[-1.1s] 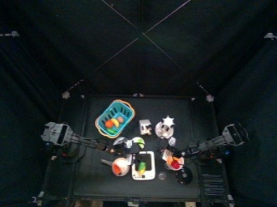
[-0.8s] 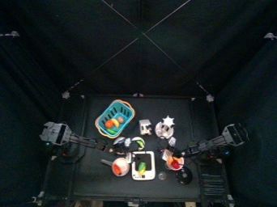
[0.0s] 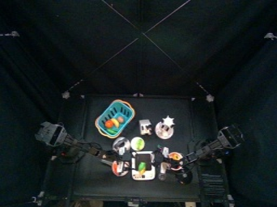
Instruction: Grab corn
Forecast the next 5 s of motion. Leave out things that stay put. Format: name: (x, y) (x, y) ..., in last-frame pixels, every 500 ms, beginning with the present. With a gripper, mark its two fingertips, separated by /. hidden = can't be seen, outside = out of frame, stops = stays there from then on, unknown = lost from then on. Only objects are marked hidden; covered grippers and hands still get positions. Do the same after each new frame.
toy corn with green husk: (142, 168) (142, 168) (142, 168) (141, 168) (140, 168) (139, 168) (138, 168) (137, 168) (135, 167) stops
robot's left gripper: (135, 158)/(133, 169) (132, 158)/(131, 169) (128, 153)/(127, 164) (125, 152)/(125, 162) stops
robot's right gripper: (151, 166)/(152, 155) (147, 176)/(146, 165) (145, 175)/(143, 165) (145, 176)/(141, 166) (144, 173)/(140, 164) (141, 174)/(137, 164) (141, 172)/(137, 163) (140, 172)/(136, 162) (139, 170)/(136, 163) (140, 167)/(138, 161) (141, 171)/(137, 161)

